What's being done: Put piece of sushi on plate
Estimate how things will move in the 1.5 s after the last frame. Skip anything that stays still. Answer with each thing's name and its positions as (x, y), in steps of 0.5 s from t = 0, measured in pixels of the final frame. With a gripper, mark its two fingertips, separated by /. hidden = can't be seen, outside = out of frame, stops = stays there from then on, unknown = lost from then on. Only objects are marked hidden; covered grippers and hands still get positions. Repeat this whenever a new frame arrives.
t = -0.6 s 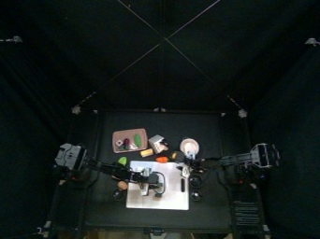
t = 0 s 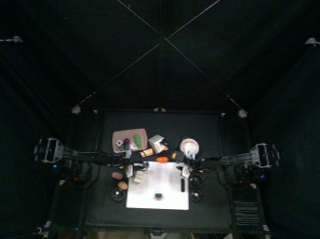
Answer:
robot's left gripper: (148, 165)/(148, 173) (129, 143)/(132, 149) (121, 135)/(125, 140) (120, 136)/(125, 142)

